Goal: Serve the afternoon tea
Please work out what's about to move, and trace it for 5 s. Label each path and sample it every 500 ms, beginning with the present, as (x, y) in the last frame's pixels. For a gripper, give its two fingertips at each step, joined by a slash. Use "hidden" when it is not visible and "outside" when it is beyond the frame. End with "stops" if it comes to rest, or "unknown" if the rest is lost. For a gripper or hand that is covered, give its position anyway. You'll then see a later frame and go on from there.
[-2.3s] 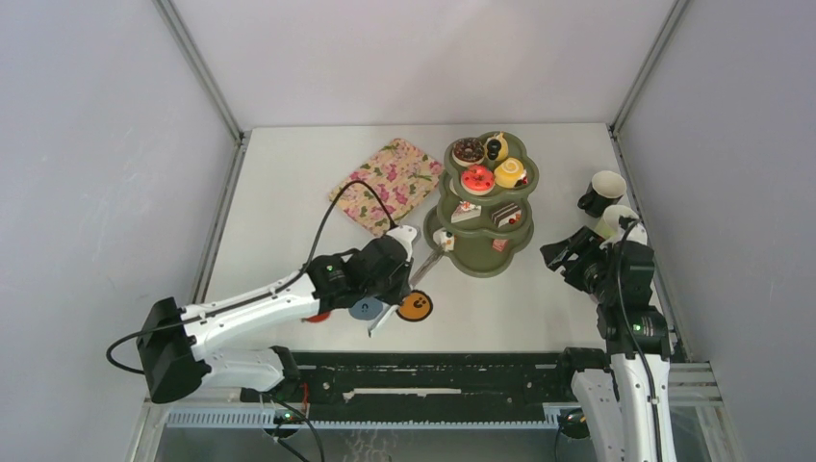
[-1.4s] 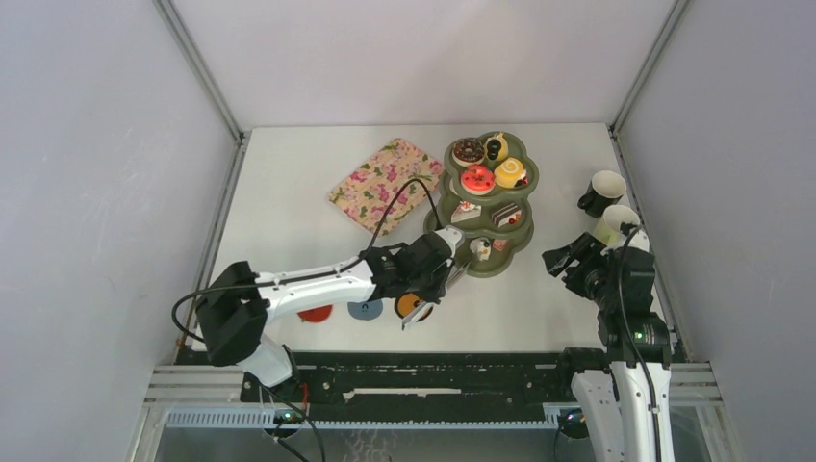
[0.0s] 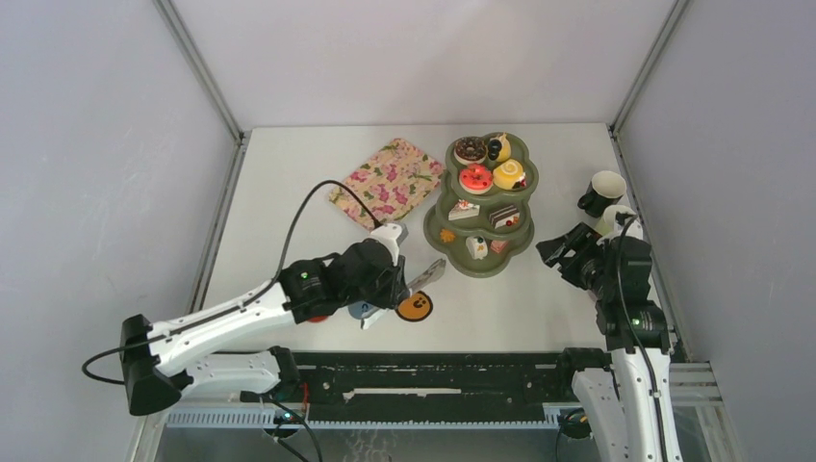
metal tongs: (404, 292) (373, 273) (342, 250) (314, 214) (287, 177) (293, 199) (296, 207) stops
robot's left gripper: (401, 291)/(408, 293) (385, 276)/(391, 277) (332, 241)/(337, 241) (287, 193)/(292, 192) (285, 180)/(290, 179) (277, 197)/(298, 189) (254, 157)/(282, 144) (297, 173)/(331, 166) (338, 225)/(371, 227) (353, 256)/(385, 258) (359, 254)/(391, 256)
robot's right gripper: (539, 244)/(560, 258) (538, 242)/(559, 256) (538, 240)/(559, 254) (538, 240)/(558, 253) (542, 241)/(563, 255) (544, 245)/(566, 259) (552, 236)/(575, 249) (561, 234)/(586, 249) (571, 246)/(597, 263) (594, 253)/(617, 278) (591, 253)/(613, 278)

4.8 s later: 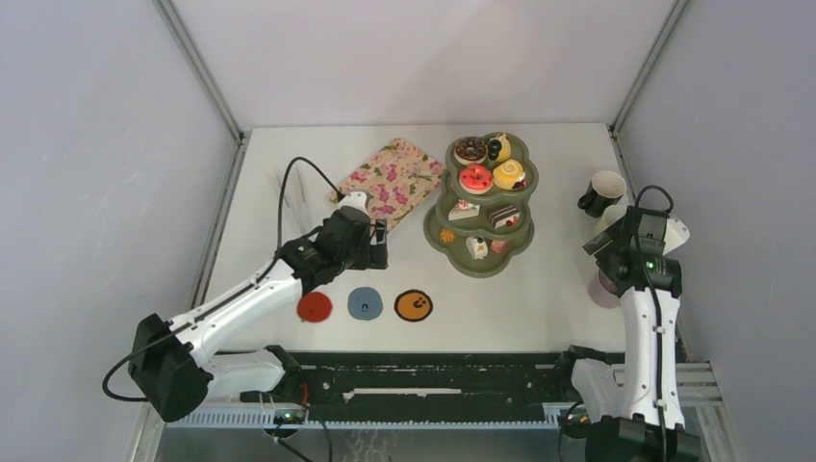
purple mug: (606, 290) (606, 290) (593, 292) (571, 294) (551, 287) (546, 282) (546, 282) hidden hidden (515, 289) (479, 296)
robot's left gripper: (353, 252)/(386, 254) (361, 255)/(394, 259) (361, 258)/(392, 262) (357, 253)/(390, 258) (359, 256)/(391, 262) (420, 264)/(450, 282) (510, 276)/(540, 299) (517, 292)/(545, 312) (529, 296)/(545, 307) (527, 298)/(528, 299) (439, 306)/(441, 308)
robot's right gripper: (595, 249)/(617, 275) (588, 258)/(611, 281) (592, 272)/(592, 272) (568, 275)/(568, 275) (541, 253)/(545, 264) (588, 228)/(605, 262) (621, 234)/(642, 271) stops

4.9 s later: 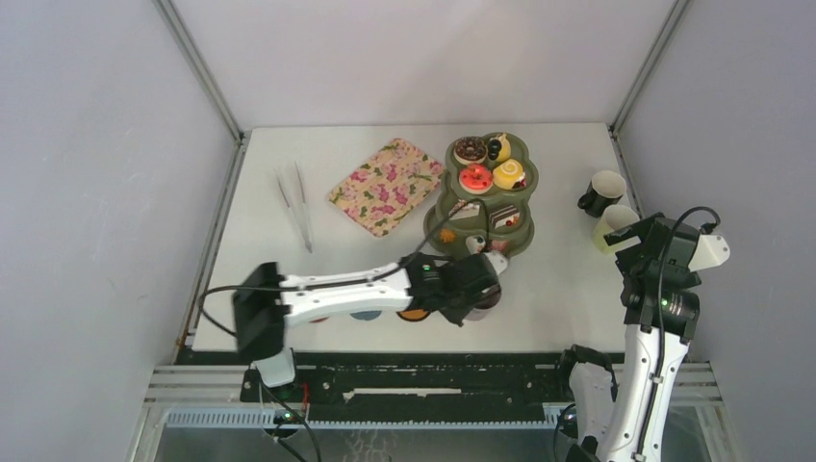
purple mug: (479, 296) hidden hidden (314, 295) stops
robot's left gripper: (459, 309)/(461, 311) (376, 300)/(379, 301) (327, 307)/(329, 306) (322, 316)/(324, 314) (314, 318)/(316, 316) (319, 315)/(321, 314) (321, 316)/(323, 315) (319, 317)/(321, 316) (312, 324)/(333, 312) (317, 317)/(343, 306) (370, 251)/(401, 249)
robot's right gripper: (620, 236)/(641, 274) (617, 236)/(638, 272) (612, 235)/(635, 271) (608, 236)/(630, 271) (606, 237)/(628, 272) (606, 238)/(628, 272) (604, 237)/(626, 272) (600, 236)/(623, 270) (595, 237)/(619, 270) (592, 240)/(616, 272) (589, 245)/(614, 274)

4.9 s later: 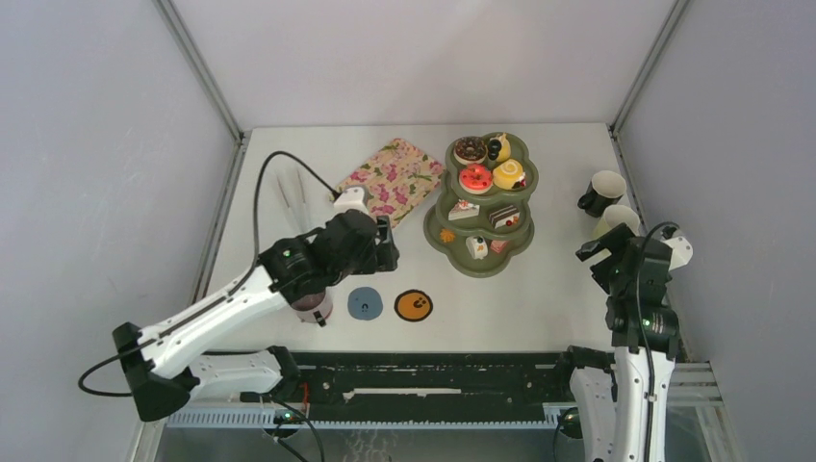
pale yellow-green mug: (615, 228) (615, 228) (615, 228) (615, 228) (615, 228) (570, 212) (512, 190) (457, 192) (410, 241) (362, 291) (358, 295)
robot's left gripper: (365, 254)/(396, 252) (366, 257)/(396, 259) (366, 259)/(395, 263) (366, 253)/(396, 258) (362, 252)/(392, 255) (350, 251)/(380, 252) (331, 236)/(361, 232) (308, 229)/(339, 222) (264, 235)/(295, 220) stops
robot's right gripper: (588, 245)/(613, 274) (593, 245)/(618, 271) (602, 235)/(628, 257) (600, 241)/(613, 250) (607, 240)/(611, 243) (600, 238)/(605, 241) (569, 206)/(575, 207) (445, 225)/(450, 220) (398, 289)/(402, 286) (372, 304)/(375, 301) (371, 305)/(375, 301)

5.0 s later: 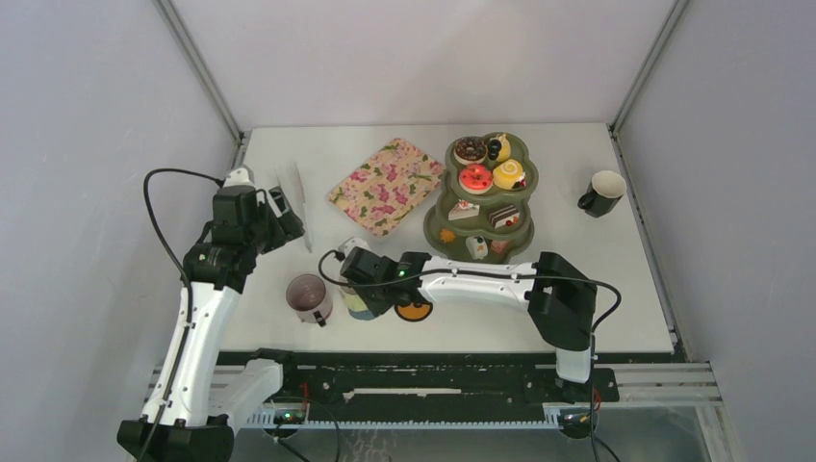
black mug with white interior: (602, 193) (602, 193) (602, 193) (602, 193) (602, 193) (602, 193) (602, 193) (599, 185) (591, 163) (460, 215) (421, 279)
robot's right gripper: (371, 306)/(375, 302) (369, 310)/(375, 305) (363, 306)/(384, 289) (491, 211)/(521, 212) (599, 213)/(619, 235) (577, 189)/(599, 214) (583, 183)/(599, 201) (598, 208)/(598, 208) (583, 188)/(583, 188) (462, 247)/(463, 247) (441, 297)/(442, 297)

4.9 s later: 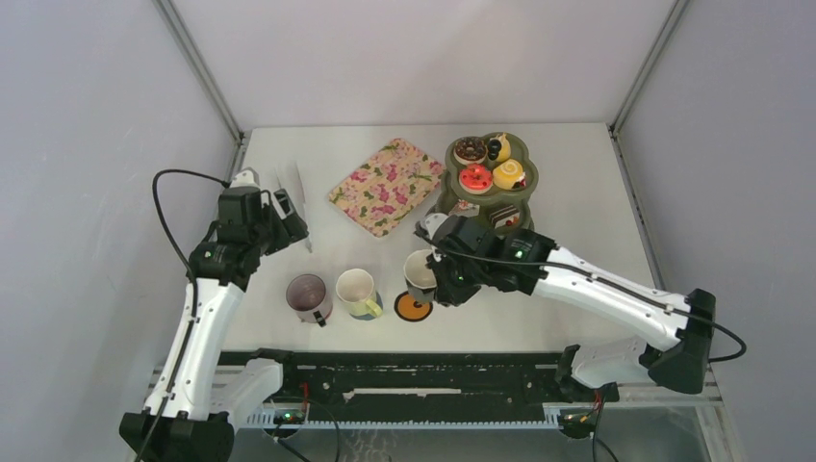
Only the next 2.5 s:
black mug with white interior: (423, 276) (408, 296) stops
robot's left gripper: (273, 238)/(303, 224) (272, 239)/(302, 225) (271, 240)/(302, 226) (270, 240)/(301, 225) (268, 239)/(303, 224) (261, 219)/(297, 204)
robot's right gripper: (444, 294)/(444, 294) (425, 309)/(425, 309) (421, 308)/(421, 308) (422, 308)/(422, 308) (426, 283)/(444, 271) (573, 177)/(615, 193)

